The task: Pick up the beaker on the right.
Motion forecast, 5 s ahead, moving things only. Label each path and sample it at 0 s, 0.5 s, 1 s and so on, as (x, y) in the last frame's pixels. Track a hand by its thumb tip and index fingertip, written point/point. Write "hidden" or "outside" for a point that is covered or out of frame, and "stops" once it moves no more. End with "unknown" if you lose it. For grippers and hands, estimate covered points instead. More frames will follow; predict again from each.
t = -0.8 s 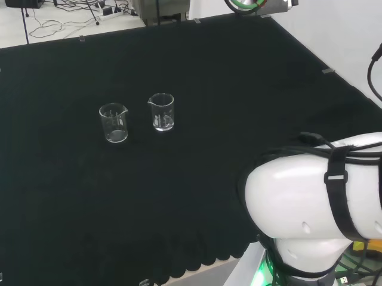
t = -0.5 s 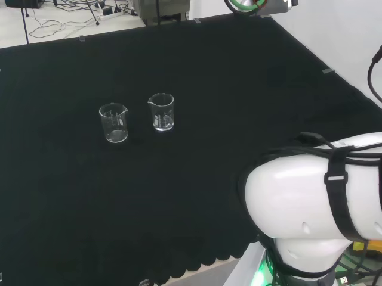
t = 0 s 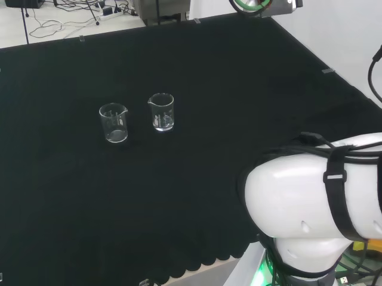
black and white robot hand: outside outside (195, 7)/(206, 0) (195, 19)/(205, 8) (195, 36)/(202, 22) (192, 58)/(199, 39) (189, 81)/(195, 56) (185, 89)/(190, 62) (181, 93)/(184, 66) (178, 97)/(178, 70) (177, 104)/(173, 79)

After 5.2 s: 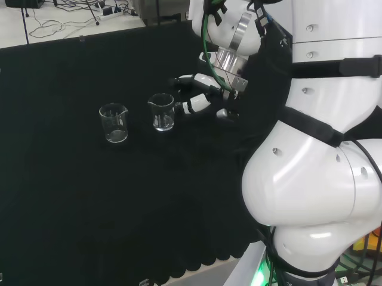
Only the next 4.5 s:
black and white robot hand: (176, 107)/(171, 82) (172, 111)/(167, 84) (167, 117)/(162, 89) (162, 116)/(159, 88) (159, 117)/(157, 89) (157, 116)/(155, 89) (155, 116)/(153, 89) (154, 120)/(151, 91) (153, 118)/(155, 93) (153, 115)/(158, 91)

